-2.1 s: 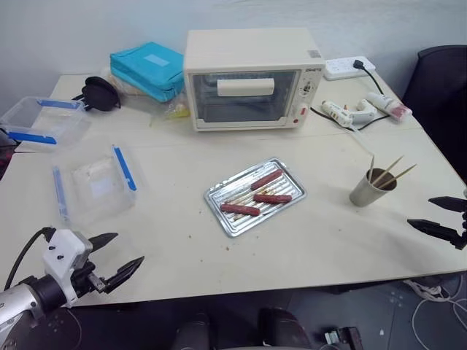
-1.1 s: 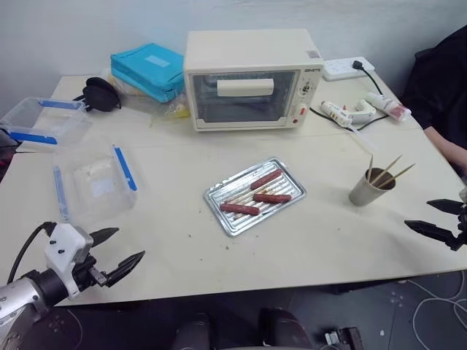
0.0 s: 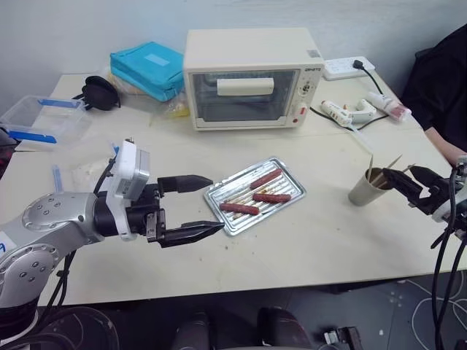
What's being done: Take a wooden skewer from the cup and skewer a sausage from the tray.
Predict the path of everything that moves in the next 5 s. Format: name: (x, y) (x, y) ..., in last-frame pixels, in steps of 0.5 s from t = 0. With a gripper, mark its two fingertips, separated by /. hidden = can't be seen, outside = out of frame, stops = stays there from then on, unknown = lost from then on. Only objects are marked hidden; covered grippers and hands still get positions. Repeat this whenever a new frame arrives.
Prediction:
wooden skewer: (386, 182) (384, 181) (384, 181) (391, 168) (428, 114) (374, 81) (268, 139) (252, 153) (253, 156) (254, 159) (251, 156)
left gripper: (214, 182)/(225, 225) (209, 179)/(222, 219) (209, 177)/(221, 217) (210, 171)/(223, 211) (215, 159)/(228, 199) (220, 137)/(237, 178) (223, 142)/(244, 180) (230, 143)/(250, 173) (238, 150)/(250, 168) (246, 156)/(250, 163) (242, 155)/(244, 159)
right gripper: (382, 170)/(409, 167) (387, 171)/(406, 168) (384, 166)/(396, 165) (387, 163)/(391, 164) outside (406, 38)/(411, 54) (287, 112)/(291, 123) (271, 131)/(273, 142) (272, 134)/(275, 145) (273, 137)/(276, 147) (275, 136)/(275, 151)

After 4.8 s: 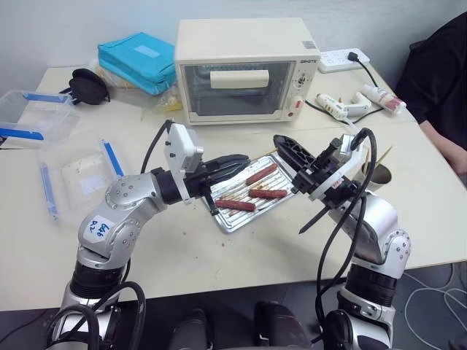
wooden skewer: (254, 160) (246, 152) (182, 176) (171, 198) (171, 200) (174, 200) (178, 195) (184, 195) (200, 212) (209, 222) (213, 220)
red sausage: (235, 206) (235, 206) (235, 206) (235, 206) (235, 206) (233, 206) (234, 203) (248, 202) (265, 211) (276, 218) (272, 218)
left gripper: (248, 157)/(250, 161) (232, 153)/(234, 157) (169, 178)/(171, 182) (152, 202)/(154, 206) (150, 203)/(152, 208) (154, 203)/(156, 207) (158, 198)/(160, 203) (161, 197)/(162, 201) (176, 209)/(176, 214) (183, 217)/(183, 222) (188, 214)/(188, 219)
right gripper: (274, 136)/(277, 149) (275, 136)/(272, 155) (260, 208)/(273, 185) (233, 213)/(241, 189) (225, 219)/(230, 198) (223, 212)/(226, 198) (225, 209)/(228, 198) (246, 207)/(248, 195) (263, 217)/(263, 205) (274, 226)/(273, 213) (270, 225)/(269, 213)

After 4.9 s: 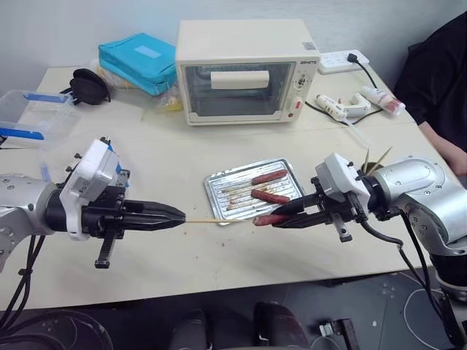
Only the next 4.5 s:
wooden skewer: (211, 221) (223, 216) (233, 211) (205, 197) (143, 178) (79, 168) (86, 182) (93, 183) stops
red sausage: (274, 219) (264, 214) (259, 209) (234, 187) (165, 160) (87, 149) (91, 169) (104, 166) stops
left gripper: (185, 215)/(185, 220) (197, 211)/(197, 216) (208, 206)/(208, 211) (182, 197)/(184, 201) (127, 183)/(130, 185) (73, 174)/(78, 174) (68, 180)/(86, 179) (63, 152)/(94, 157) (74, 168)/(102, 175) (91, 160)/(117, 163)
right gripper: (272, 226)/(271, 214) (262, 221)/(261, 209) (257, 216)/(258, 203) (262, 194)/(263, 175) (264, 170)/(265, 145) (262, 155)/(263, 123) (261, 155)/(262, 120) (295, 169)/(297, 134) (324, 179)/(328, 149) (326, 177)/(327, 142)

